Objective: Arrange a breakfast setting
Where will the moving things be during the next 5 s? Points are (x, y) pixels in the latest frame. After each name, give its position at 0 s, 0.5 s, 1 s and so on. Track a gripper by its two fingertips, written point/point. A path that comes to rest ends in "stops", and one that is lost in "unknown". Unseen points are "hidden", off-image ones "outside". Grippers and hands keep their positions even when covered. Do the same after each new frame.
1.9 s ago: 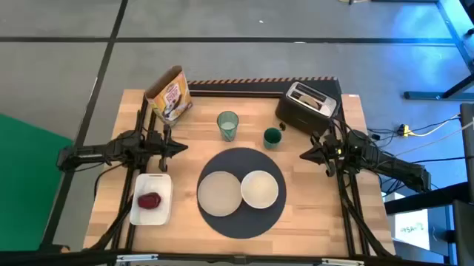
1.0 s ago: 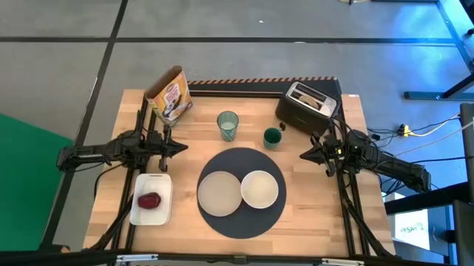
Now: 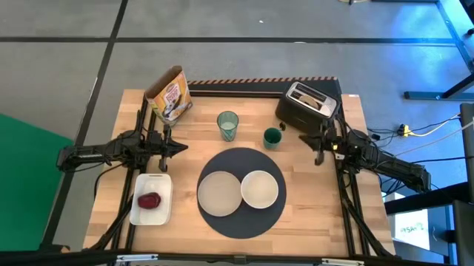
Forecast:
Panda Puffs cereal box: (170, 97) (170, 97) (170, 97) (170, 97) (170, 97) (170, 97) (170, 97) (170, 97) (175, 95) (182, 83) (201, 87)
robot's left gripper: (188, 148)/(188, 148) (188, 143)/(188, 143) (178, 127)/(178, 127) (165, 111)/(165, 111) (172, 96)/(177, 102) (137, 92)/(156, 99) (144, 105)/(161, 112) (147, 101)/(164, 107) (164, 100)/(170, 103) (169, 88)/(169, 88) (177, 90)/(177, 90)
robot's right gripper: (299, 137)/(299, 137) (304, 125)/(304, 125) (313, 114)/(313, 113) (303, 96)/(305, 93) (283, 99)/(290, 91) (283, 103)/(291, 96) (283, 105)/(290, 97) (282, 108)/(288, 99) (282, 108)/(287, 100) (282, 103)/(284, 99) (266, 101)/(269, 90)

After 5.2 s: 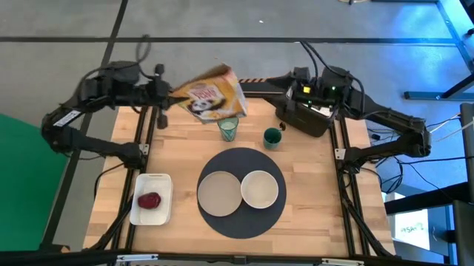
Panda Puffs cereal box: (211, 95) (230, 106) (238, 104) (244, 99) (249, 93) (251, 88) (249, 92) (242, 104) (231, 130) (227, 159) (231, 166)
robot's left gripper: (191, 98)/(191, 98) (213, 106)/(213, 106) (217, 104)/(217, 105) (206, 83)/(208, 96) (219, 96)/(217, 117) (227, 98)/(225, 121) (239, 110)/(237, 128) (228, 112)/(227, 124) (201, 137)/(198, 148) (199, 154)/(194, 164) (199, 157)/(194, 166)
robot's right gripper: (263, 96)/(267, 81) (255, 106)/(259, 89) (255, 105)/(255, 104) (267, 89)/(267, 89) (273, 87)/(273, 87) (274, 82)/(274, 82) (273, 87)/(273, 87) (273, 95)/(272, 90) (305, 77)/(309, 67) (300, 99)/(305, 92) (305, 105)/(310, 97)

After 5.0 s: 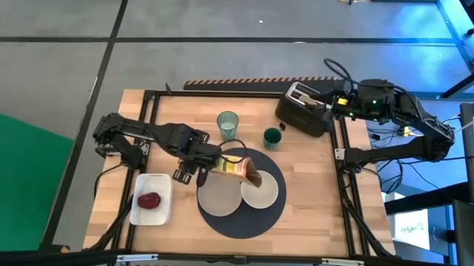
Panda Puffs cereal box: (231, 166) (233, 167) (233, 170) (235, 167) (238, 161) (243, 155) (238, 155) (234, 151) (234, 151) (235, 155) (234, 156)
robot's left gripper: (199, 157)/(194, 166) (199, 158)/(195, 167) (202, 152)/(197, 160) (203, 152)/(198, 161) (207, 149)/(202, 158) (213, 137)/(208, 146) (214, 132)/(208, 140) (215, 129)/(209, 136) (221, 131)/(213, 137) (224, 134)/(216, 139) (224, 135)/(216, 140)
robot's right gripper: (305, 105)/(310, 97) (306, 106)/(311, 98) (306, 107)/(311, 98) (306, 107)/(311, 98) (306, 107)/(311, 98) (302, 115)/(305, 106) (295, 122)/(298, 114) stops

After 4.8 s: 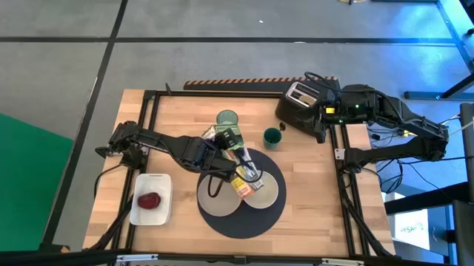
Panda Puffs cereal box: (234, 158) (233, 154) (233, 153) (233, 155) (233, 156) (233, 158) (235, 165) (240, 170) (240, 155) (222, 117) (173, 96)
robot's left gripper: (224, 137)/(216, 141) (225, 132)/(217, 136) (225, 131)/(217, 135) (225, 132)/(217, 135) (223, 135)/(215, 139) (222, 138)/(214, 143) (220, 145)/(214, 151) (217, 151)/(213, 160) (210, 147)/(209, 157) (204, 134)/(211, 143) (177, 118)/(185, 121)

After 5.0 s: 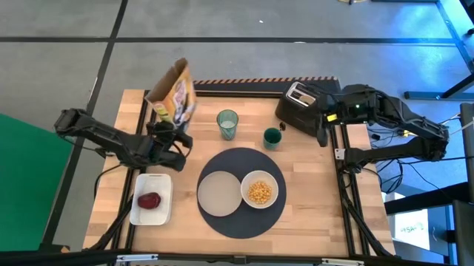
Panda Puffs cereal box: (173, 96) (178, 95) (182, 93) (187, 92) stops
robot's left gripper: (177, 118)/(185, 121) (177, 123)/(185, 126) (182, 117)/(189, 121) (180, 116)/(187, 121) (178, 116)/(188, 124) (175, 116)/(186, 126) (169, 120)/(181, 129) (181, 138)/(188, 145) (210, 153)/(215, 160) (229, 145)/(232, 156) (226, 139)/(231, 150)
robot's right gripper: (295, 124)/(297, 113) (283, 106)/(287, 96) (284, 95)/(288, 87) (284, 94)/(288, 86) (284, 95)/(288, 87) (284, 95)/(288, 87) (283, 92)/(286, 85) (287, 101)/(291, 95) (303, 105)/(310, 98) (303, 100)/(309, 94) (305, 100)/(310, 95)

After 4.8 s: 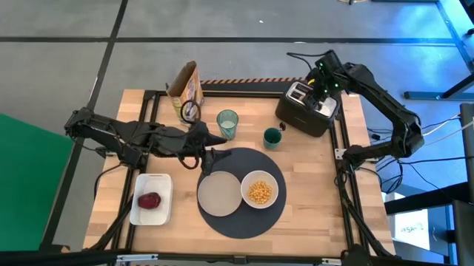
bagel half: (308, 103) (309, 100) (310, 96) (305, 98) (290, 105) (276, 113) (256, 136) (234, 162) (213, 188) stops
robot's left gripper: (227, 141)/(232, 151) (226, 133)/(231, 143) (226, 123)/(231, 132) (233, 110)/(239, 119) (257, 104)/(265, 116) (261, 106)/(266, 116) (262, 118)/(262, 119) (235, 161)/(235, 161) (206, 189)/(206, 189) (202, 184)/(205, 186) (179, 188)/(184, 193)
robot's right gripper: (305, 99)/(311, 93) (305, 100)/(308, 97) (309, 98)/(309, 98) (310, 85)/(310, 85) (294, 93)/(294, 93) (284, 102)/(284, 102) (278, 106)/(278, 105) (285, 107)/(285, 100) (286, 107)/(287, 99) (288, 110)/(289, 102) (289, 113)/(291, 106)

